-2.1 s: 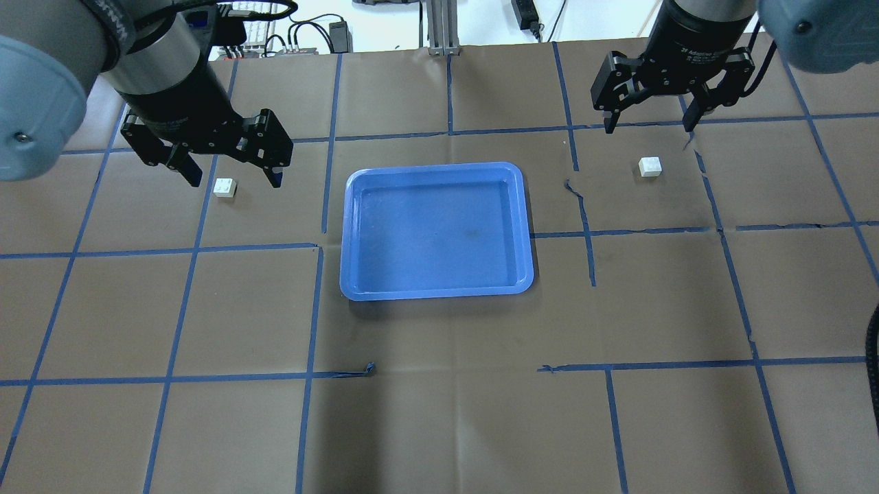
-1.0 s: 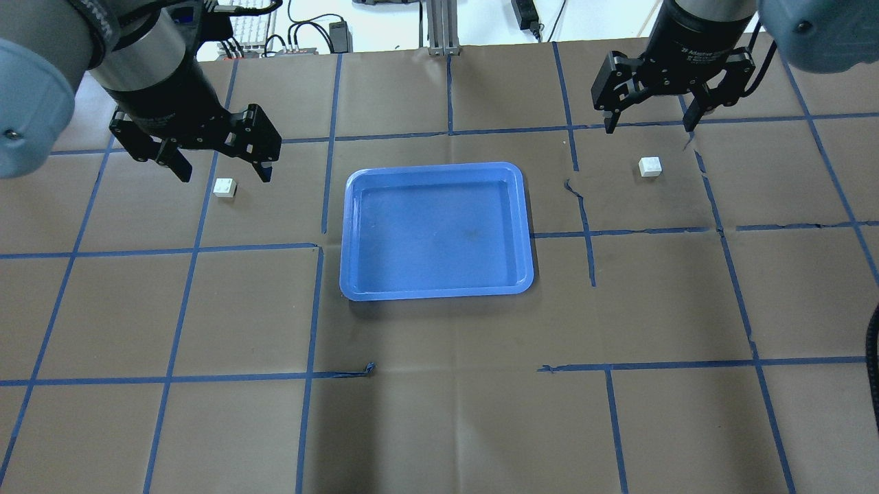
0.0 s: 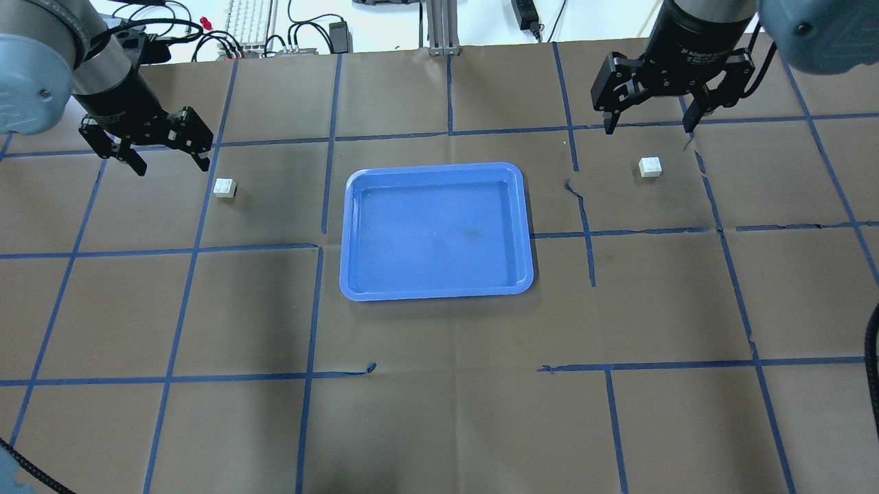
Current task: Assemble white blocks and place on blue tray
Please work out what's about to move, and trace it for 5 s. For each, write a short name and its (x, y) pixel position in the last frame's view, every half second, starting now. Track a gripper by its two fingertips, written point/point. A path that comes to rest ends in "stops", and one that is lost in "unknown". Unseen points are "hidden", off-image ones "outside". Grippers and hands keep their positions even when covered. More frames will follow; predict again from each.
small white block: (224, 188) (224, 188) (224, 188) (224, 188) (222, 181) (264, 175) hidden hidden hidden hidden hidden
robot's left gripper: (145, 171)/(204, 167) (176, 165)/(225, 163) (200, 179)/(243, 180) (213, 187)/(245, 188) (218, 181)/(234, 183) (261, 172)/(273, 182) (364, 186)/(368, 201) (435, 233)/(435, 250) (438, 247)/(437, 264) (427, 238)/(427, 255) (425, 241)/(425, 259)
robot's right gripper: (610, 129)/(682, 128) (612, 129)/(684, 126) (620, 131)/(685, 113) (643, 133)/(688, 97) (677, 131)/(689, 84) (715, 135)/(699, 89) (709, 142)/(687, 99) (676, 156)/(655, 115) (672, 168)/(654, 129) (668, 176)/(654, 139) (661, 180)/(649, 147)

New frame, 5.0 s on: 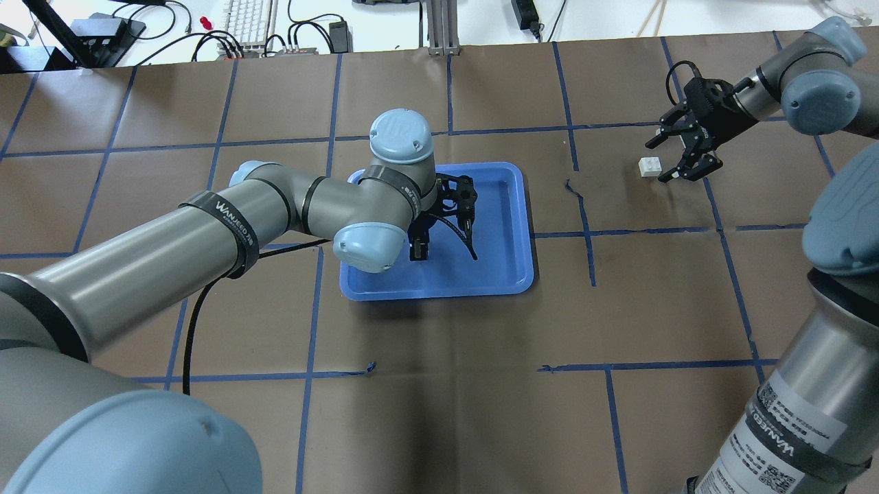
small white block: (650, 166) (650, 166) (656, 148) (619, 130) (540, 149) (498, 181) (464, 216) (447, 233) (446, 236) (441, 238) (436, 240)
robot's left gripper: (425, 241)/(425, 259) (423, 226)/(425, 261) (395, 193)/(402, 239) (343, 176)/(356, 227) (258, 152)/(304, 190) (198, 150)/(266, 159) (186, 154)/(258, 152) stops
robot's right gripper: (661, 180)/(649, 148) (655, 172)/(650, 157) (661, 155)/(656, 140) (626, 134)/(622, 117) (543, 156)/(541, 139) (476, 188)/(477, 171) (456, 223)/(458, 206) (448, 244)/(449, 227) (447, 243)/(449, 227) (439, 246)/(441, 229) (437, 247)/(439, 230)

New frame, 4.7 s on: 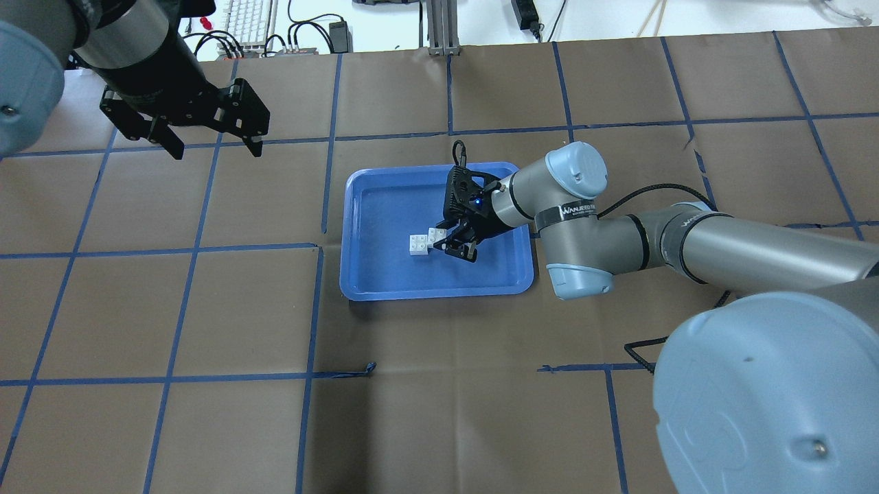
robot's right gripper: (438, 246)/(440, 229) (436, 248)/(438, 231) (434, 250)/(436, 234) (432, 252)/(434, 236) (433, 254)/(435, 238) (433, 255)/(434, 238) (432, 255)/(434, 239) (432, 255)/(434, 238) (431, 256)/(434, 236) (431, 258)/(435, 229) (444, 245)/(456, 202)

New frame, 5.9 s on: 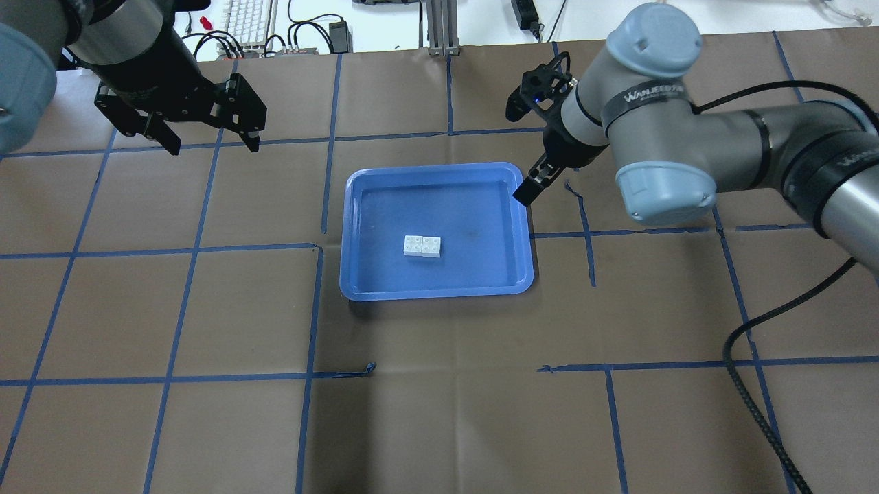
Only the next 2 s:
robot's right gripper: (522, 197)/(555, 162) (585, 152)/(637, 129) (621, 137)/(691, 126) (623, 154)/(700, 150) (621, 154)/(698, 151)

